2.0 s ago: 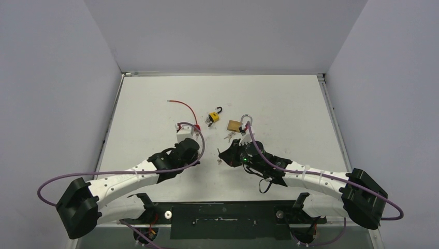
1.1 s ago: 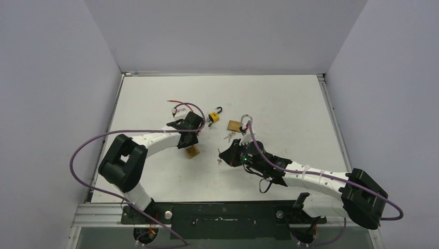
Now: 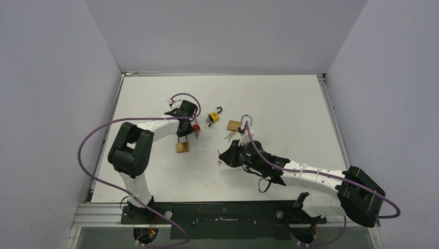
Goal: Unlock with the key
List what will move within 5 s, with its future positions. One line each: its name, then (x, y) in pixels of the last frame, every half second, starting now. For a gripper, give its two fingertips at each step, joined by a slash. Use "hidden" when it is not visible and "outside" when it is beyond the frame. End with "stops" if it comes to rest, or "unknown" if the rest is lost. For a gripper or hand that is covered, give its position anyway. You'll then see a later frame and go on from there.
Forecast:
brass padlock with long shackle: (182, 143) (184, 150) (187, 156) hidden (187, 153) (189, 152) hidden (212, 160) (216, 161) (220, 163) (218, 167)
small silver keys on ring: (220, 158) (220, 157) (220, 156) (220, 156) (221, 157) (221, 158) (225, 156) (233, 151) (231, 151) (225, 152) (222, 157)
robot's left gripper: (185, 134)/(186, 134) (190, 142)/(191, 142) (187, 144)/(188, 144) (186, 150)/(190, 149) (180, 153)/(198, 150) (182, 155)/(196, 153) (184, 154)/(196, 153) (202, 157)/(213, 160) (212, 162)/(220, 170) (215, 163)/(222, 171) (213, 159)/(223, 169)
robot's right gripper: (220, 156)/(221, 156) (220, 155)/(222, 155) (220, 154)/(222, 154) (220, 154)/(222, 154) (221, 155)/(222, 155) (221, 155)/(222, 155) (224, 155)/(225, 154) (235, 148)/(236, 149) (229, 150)/(230, 150) (224, 152)/(225, 152) (220, 158)/(221, 158)

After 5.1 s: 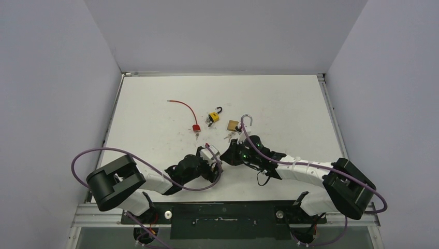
brass padlock with long shackle: (217, 168) (217, 168) (217, 168) (213, 164) (208, 159) (208, 158) stops
small silver keys on ring: (221, 158) (229, 152) (237, 146) (240, 146) (241, 148) (244, 146) (247, 145) (250, 144) stops
robot's left gripper: (212, 159)/(223, 169) (210, 155)/(222, 166) (218, 158)/(221, 160) (207, 153)/(209, 153) (200, 146)/(201, 146) (196, 146)/(210, 141) (201, 126)/(216, 136) (211, 145)/(210, 161) (208, 152)/(207, 158) (206, 149)/(206, 161) (206, 154)/(206, 161)
robot's right gripper: (221, 157)/(222, 157) (236, 142)/(237, 142) (239, 143)/(240, 143) (242, 144)/(243, 144) (243, 145)/(244, 146) (243, 145)/(244, 146) (247, 143)/(248, 144) (252, 141)/(254, 141) stops

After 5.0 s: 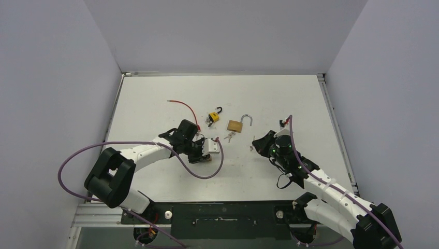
brass padlock with long shackle: (204, 158) (211, 156) (221, 155) (222, 155) (223, 155) (220, 142) (217, 125) (224, 133) stops
small silver keys on ring: (252, 144) (252, 145) (252, 146) (253, 147) (254, 148) (248, 149) (240, 150) (239, 154) (237, 157) (234, 159) (233, 160)
robot's left gripper: (205, 155)/(205, 161) (211, 154)/(211, 157) (223, 147)/(227, 154) (223, 147)/(228, 155) (225, 154)/(227, 158) (223, 151)/(225, 153) (221, 127)/(224, 129) (229, 140)/(230, 140) stops
robot's right gripper: (254, 142)/(255, 143) (253, 143)/(255, 143) (254, 144)/(255, 144) (255, 145)/(256, 145) (255, 146)/(256, 146) (252, 143)/(253, 143) (241, 147)/(241, 146) (240, 151)/(240, 150) (236, 160)/(236, 158) (235, 156)/(235, 155) (233, 156)/(233, 155)

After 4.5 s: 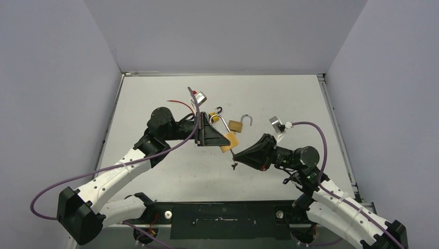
brass padlock with long shackle: (226, 136) (225, 136) (224, 136) (221, 133) (218, 130) (218, 130) (218, 127) (217, 129) (216, 132) (216, 130) (215, 128)
small silver keys on ring: (234, 160) (233, 160) (233, 160) (230, 156) (228, 153) (230, 152) (231, 149) (230, 150) (230, 153) (228, 152) (226, 150)
robot's left gripper: (230, 142)/(230, 142) (229, 141)/(230, 142) (228, 143)/(229, 144) (228, 140)/(228, 140) (224, 137)/(225, 138) (224, 142)/(224, 143) (224, 134)/(225, 133) (223, 132)/(223, 131) (222, 139)/(223, 140) (222, 136)/(223, 136) (222, 134)/(222, 134)
robot's right gripper: (234, 156)/(234, 155) (233, 156)/(233, 155) (233, 157)/(233, 155) (232, 153)/(232, 152) (228, 150)/(229, 149) (230, 153)/(230, 153) (231, 145)/(231, 144) (228, 143)/(228, 143) (229, 149)/(229, 149) (228, 147)/(228, 146) (226, 146)/(226, 146)

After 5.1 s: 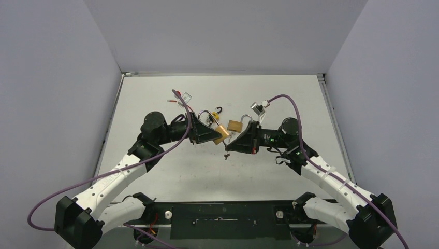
robot's left gripper: (221, 134)/(222, 135) (214, 126)/(216, 127) (222, 137)/(223, 137) (223, 135)/(223, 135) (223, 135)/(223, 135) (223, 136)/(223, 135) (223, 136)/(223, 136) (223, 137)/(223, 138) (221, 138)/(221, 139) (220, 137)/(220, 137) (219, 130)/(220, 130)

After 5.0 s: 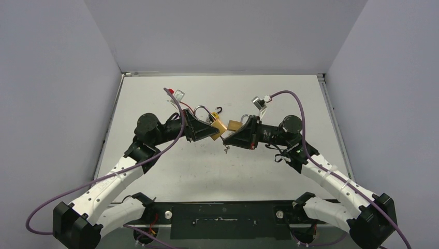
brass padlock with long shackle: (212, 124) (213, 128) (213, 131) (213, 131) (213, 130) (212, 129) (209, 130) (207, 132) (211, 143) (215, 154) (213, 154)
small silver keys on ring: (225, 145) (225, 147) (224, 151) (225, 149) (225, 146) (224, 146) (222, 148) (220, 151) (221, 161) (222, 173) (218, 174)
robot's left gripper: (219, 130)/(220, 130) (220, 134)/(221, 135) (219, 136)/(220, 136) (220, 136)/(220, 137) (219, 135)/(220, 135) (218, 132)/(219, 133) (216, 130)/(216, 133) (214, 135)/(215, 138) (219, 154)/(219, 157) (220, 160)/(220, 163) (220, 161)/(220, 163)
robot's right gripper: (224, 140)/(224, 139) (222, 140)/(222, 139) (230, 144)/(232, 138) (226, 141)/(226, 138) (225, 142)/(224, 140) (223, 139)/(222, 139) (222, 136)/(221, 136) (235, 127)/(233, 129) (210, 132)/(215, 122) (204, 139)/(207, 133) (202, 139)/(203, 137)

